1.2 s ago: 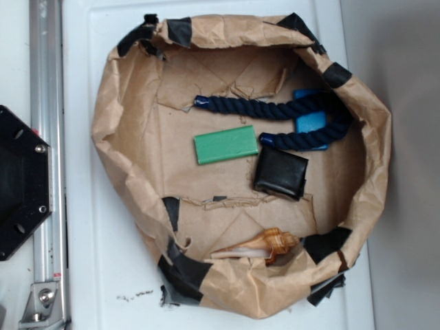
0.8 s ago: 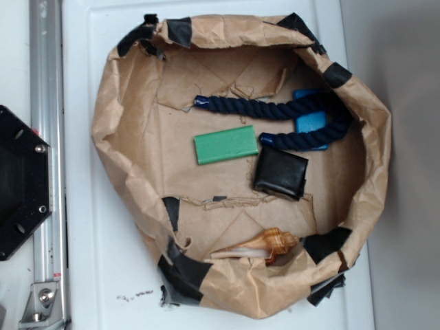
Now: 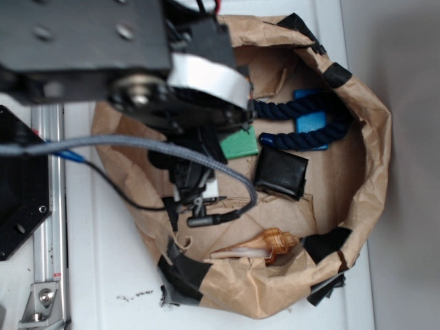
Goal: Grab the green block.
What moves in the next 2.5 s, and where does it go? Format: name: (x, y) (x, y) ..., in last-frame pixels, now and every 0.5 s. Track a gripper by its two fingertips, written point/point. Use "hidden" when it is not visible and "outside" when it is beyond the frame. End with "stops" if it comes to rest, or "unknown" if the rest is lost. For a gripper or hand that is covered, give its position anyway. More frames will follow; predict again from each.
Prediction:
green block: (225, 144) (225, 144) (226, 144) (226, 143) (227, 134) (232, 122)
dark blue rope: (292, 121) (292, 121) (299, 125) (312, 133) stops
black robot gripper: (187, 93)/(192, 157) (193, 104)/(197, 162) (209, 113)/(212, 165) (233, 117)/(237, 162) (236, 116)/(241, 149) (243, 100)/(248, 139)

